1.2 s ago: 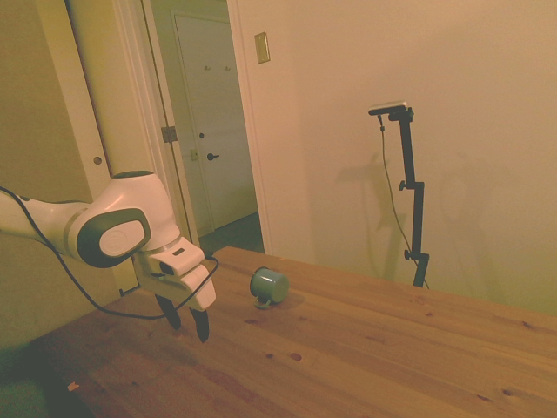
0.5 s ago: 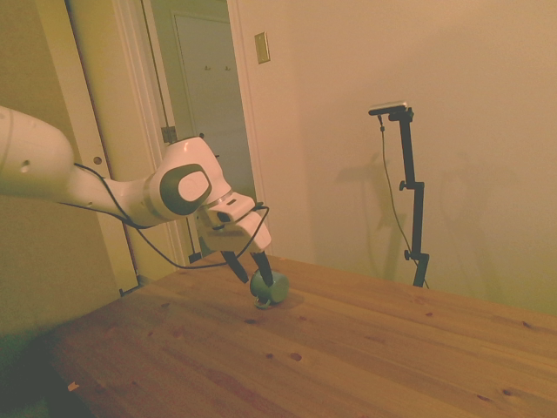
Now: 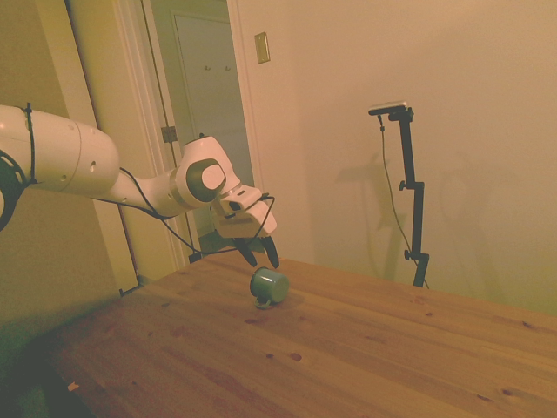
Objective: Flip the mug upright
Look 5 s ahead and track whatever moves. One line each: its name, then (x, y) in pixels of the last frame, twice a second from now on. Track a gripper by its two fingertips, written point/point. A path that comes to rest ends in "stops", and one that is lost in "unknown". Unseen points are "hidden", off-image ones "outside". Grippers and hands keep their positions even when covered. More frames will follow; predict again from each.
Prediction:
green enamel mug: (269, 286) (269, 286) (269, 286) (269, 286) (269, 286) (269, 286) (270, 287) (276, 287) (274, 276) (274, 256) (270, 261)
gripper: (275, 264)/(255, 263) (269, 261)/(252, 264) (264, 262)/(250, 268) (266, 266)/(256, 274) (272, 265)/(264, 276) (273, 265)/(266, 277) (273, 267)/(267, 277) (276, 273)/(274, 277) (276, 271)/(275, 272) (280, 243)/(280, 243) (281, 256)/(281, 256)

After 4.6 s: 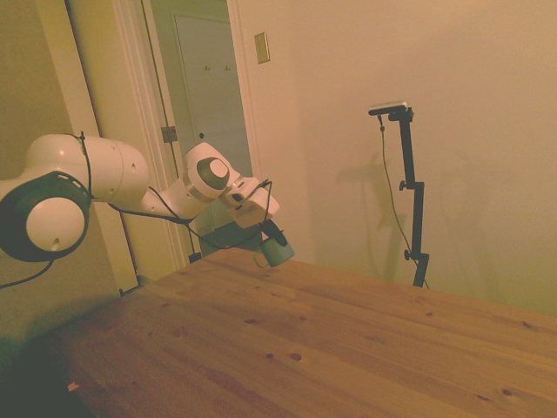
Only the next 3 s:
green enamel mug: (276, 251) (268, 264) (270, 278) (274, 292) (274, 299) stops
gripper: (283, 242)/(283, 242) (279, 259)/(279, 259) (283, 277)/(283, 277) (287, 290)/(287, 290) (287, 297)/(287, 297) (286, 298)/(286, 298) (285, 284)/(281, 282)

